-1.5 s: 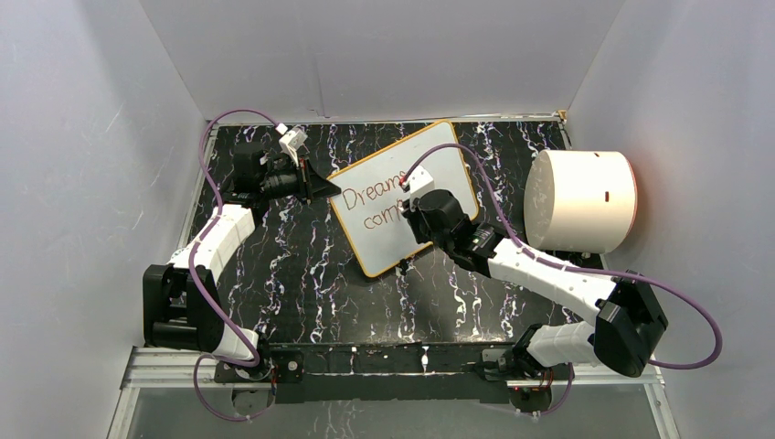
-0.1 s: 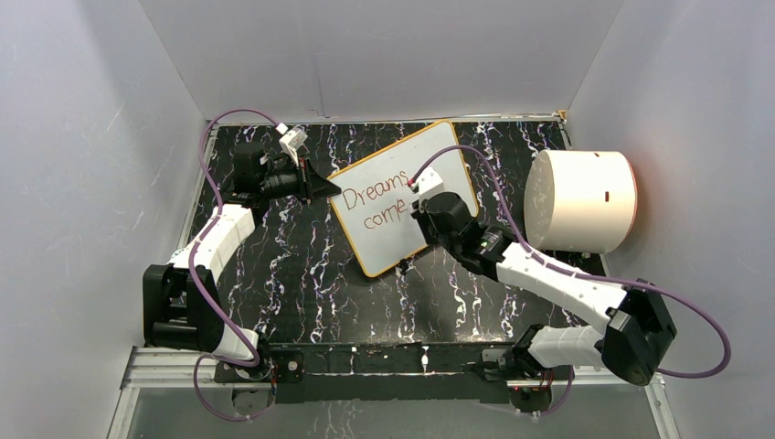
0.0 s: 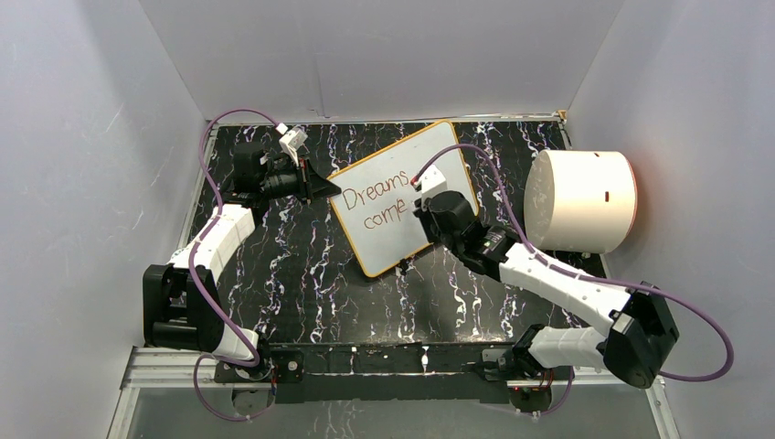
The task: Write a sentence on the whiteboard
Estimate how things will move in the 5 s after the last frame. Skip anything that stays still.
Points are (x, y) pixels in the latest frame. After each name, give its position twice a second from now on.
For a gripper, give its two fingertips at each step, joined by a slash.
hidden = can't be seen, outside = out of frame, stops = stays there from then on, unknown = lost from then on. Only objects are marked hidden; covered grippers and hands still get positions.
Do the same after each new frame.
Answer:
white marker: (423, 211) (425, 208) (427, 206) (430, 203) (433, 201) (432, 199) (431, 200) (431, 202) (433, 203) stops
robot's right gripper: (424, 216)/(427, 214) (429, 212)/(432, 210) (427, 212)/(429, 211) (435, 207)/(437, 206) (433, 206)/(436, 204) (431, 206)/(434, 204) (430, 206)/(433, 205) (433, 212)/(435, 211) (437, 214)/(440, 213) (439, 206)/(441, 204) (437, 206)/(439, 205)

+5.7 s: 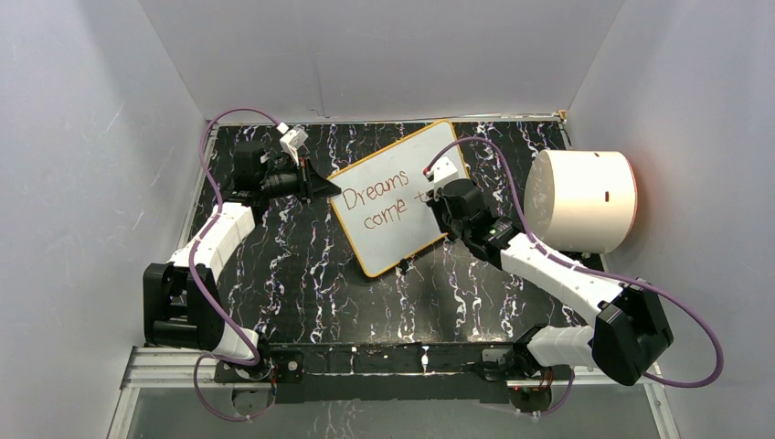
white marker: (436, 200) (438, 203) (440, 200) (443, 196) (446, 194) (446, 193) (446, 197) (446, 198) (448, 193) stops
robot's right gripper: (438, 208)/(440, 207) (439, 213)/(442, 212) (438, 206)/(441, 204) (441, 202)/(444, 201) (445, 201)/(448, 200) (443, 198)/(445, 197) (442, 203)/(444, 201) (445, 211)/(448, 209) (449, 206)/(451, 205) (448, 195)/(450, 194) (448, 202)/(451, 200)

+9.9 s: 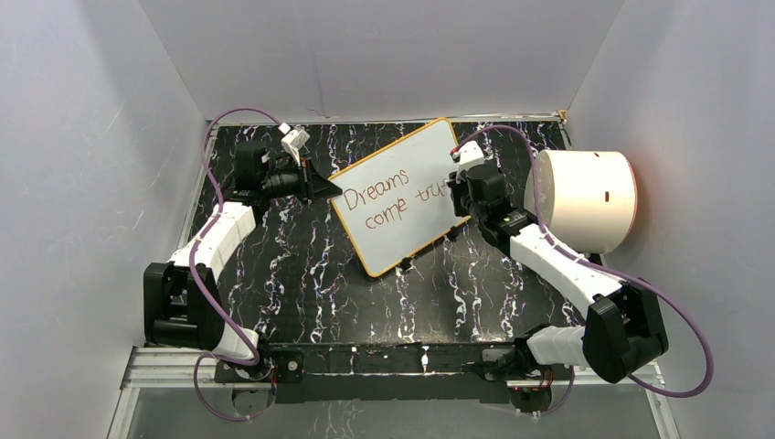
white marker: (459, 183) (459, 183) (460, 190) (464, 194) (471, 195) (478, 196) (483, 202) stops
robot's left gripper: (340, 191)/(342, 191) (340, 191)/(342, 191) (340, 191)/(342, 191) (340, 191)/(342, 191) (338, 188)/(342, 190) (299, 173)/(326, 174) (262, 204)/(294, 197) (252, 225)/(272, 218) (248, 221)/(258, 217) stops
robot's right gripper: (453, 193)/(456, 192) (451, 193)/(454, 192) (452, 202)/(455, 201) (457, 205)/(460, 205) (462, 199)/(465, 198) (474, 197)/(477, 196) (481, 202)/(484, 201) (481, 205)/(484, 205) stops

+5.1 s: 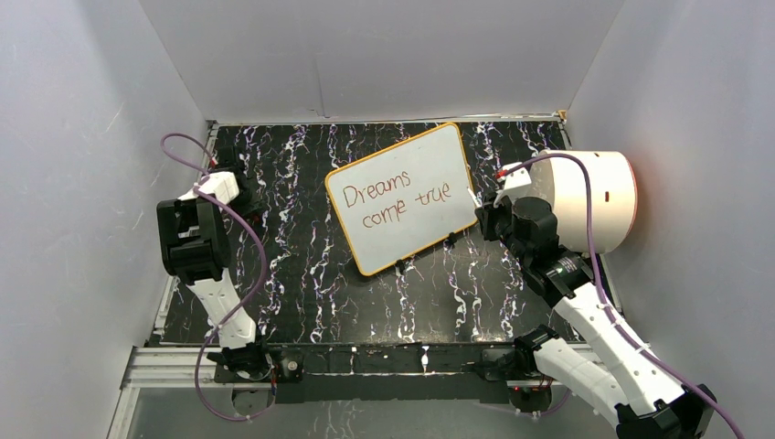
white marker: (481, 207) (477, 209) (447, 219) (414, 230) (389, 237) (387, 231) (384, 224) (384, 224) (387, 223) (391, 222) (396, 221)
red marker cap: (256, 217) (254, 219) (274, 210) (299, 199) (322, 190) (340, 190) (357, 190) (360, 192) (363, 192) (370, 193) (376, 193)
robot's left gripper: (250, 216)/(255, 214) (255, 214)/(258, 213) (271, 216)/(273, 214) (275, 189)/(277, 188) (322, 186)/(323, 185) (349, 186)/(350, 185) (356, 186)/(357, 185) (358, 187)/(359, 186) (361, 186)/(362, 185) (370, 188)/(371, 187) (377, 191)/(378, 190)
robot's right gripper: (478, 208)/(481, 208) (475, 210)/(478, 209) (452, 219)/(454, 218) (414, 235)/(417, 233) (388, 243)/(390, 241) (380, 233)/(382, 231) (384, 227)/(386, 225) (385, 227)/(387, 225) (386, 224)/(389, 222) (387, 219)/(389, 217) (391, 214)/(393, 212)

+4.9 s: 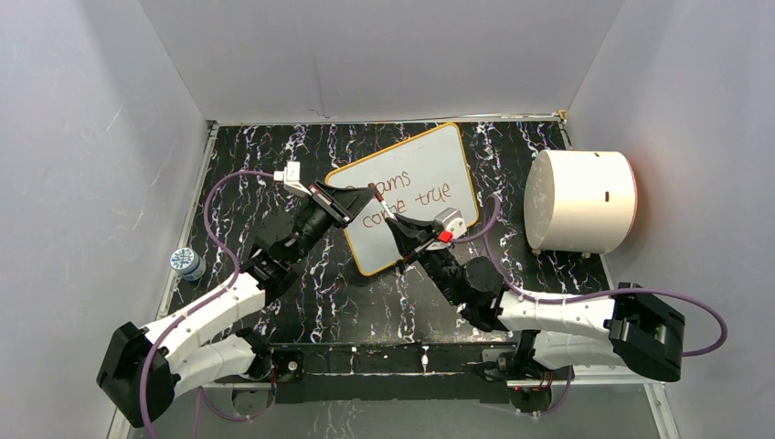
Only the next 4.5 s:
white marker: (395, 221) (400, 223) (405, 224) (411, 225) (415, 226) (415, 227) (413, 233) (428, 247) (447, 290) (448, 302)
red marker cap: (375, 193) (380, 195) (387, 198) (393, 200) (398, 203) (397, 202) (394, 209) (411, 227) (433, 272) (435, 279)
robot's left gripper: (376, 190)/(377, 189) (380, 194)/(381, 193) (398, 216)/(398, 216) (379, 204)/(391, 202) (387, 193)/(398, 189) (401, 192)/(403, 191) (389, 205)/(393, 204) (325, 196)/(352, 189) (274, 224)/(308, 216) (267, 235)/(303, 232)
robot's right gripper: (390, 214)/(392, 212) (394, 215)/(396, 214) (400, 209)/(402, 207) (409, 212)/(411, 211) (406, 219)/(409, 217) (406, 218)/(409, 217) (403, 224)/(406, 222) (424, 243)/(426, 242) (444, 288)/(446, 287) (444, 297)/(456, 296)

